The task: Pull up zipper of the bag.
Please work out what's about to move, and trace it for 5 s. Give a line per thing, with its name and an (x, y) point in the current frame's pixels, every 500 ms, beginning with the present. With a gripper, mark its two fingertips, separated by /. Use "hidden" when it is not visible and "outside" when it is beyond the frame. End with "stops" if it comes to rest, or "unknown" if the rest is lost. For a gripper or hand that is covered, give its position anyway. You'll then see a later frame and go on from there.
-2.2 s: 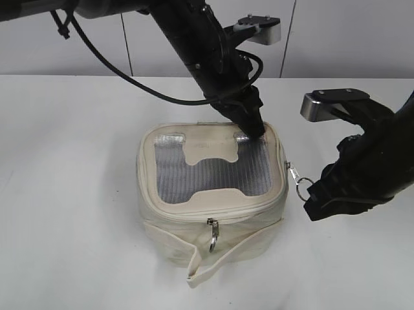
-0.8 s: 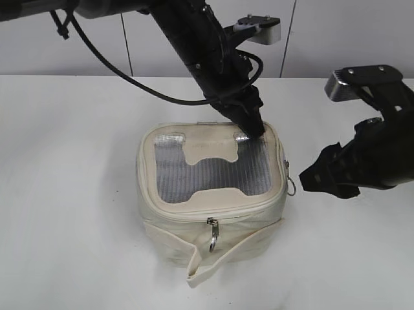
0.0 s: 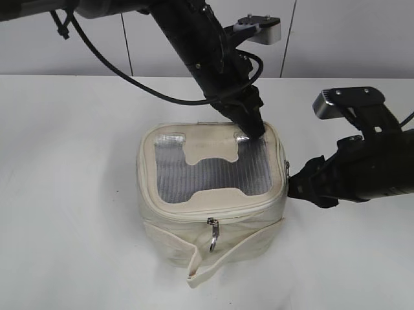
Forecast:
metal ring zipper pull: (289, 179) (291, 165) (298, 166) (304, 179) (290, 207) (245, 229) (208, 229) (211, 231) (216, 232) stops
robot's left gripper: (254, 131)/(257, 133) (254, 131)/(257, 133) (254, 131)/(256, 133) (254, 131)/(256, 133) (254, 131)/(256, 133) (253, 131)/(256, 133) (253, 132)/(255, 134) (252, 130)/(255, 132) (241, 102)/(252, 111) (181, 62)/(201, 77) outside
robot's right gripper: (289, 188)/(310, 183) (281, 173)/(281, 173) (302, 189)/(303, 189) (317, 206)/(317, 206) (309, 244)/(310, 243) (247, 260)/(248, 260) (185, 249)/(185, 249) (184, 237)/(212, 220) (263, 207)/(307, 185) (333, 174)/(380, 161) (408, 161)/outside

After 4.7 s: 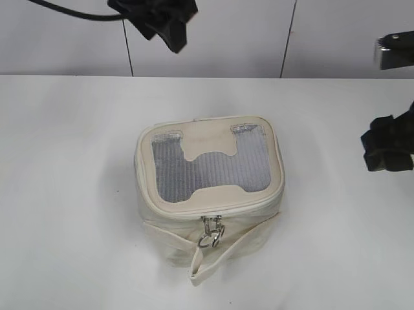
robot's left gripper: (158, 35)/(182, 48) outside/(54, 5) outside outside stops
robot's right gripper: (371, 166)/outside (413, 159)/outside outside outside stops

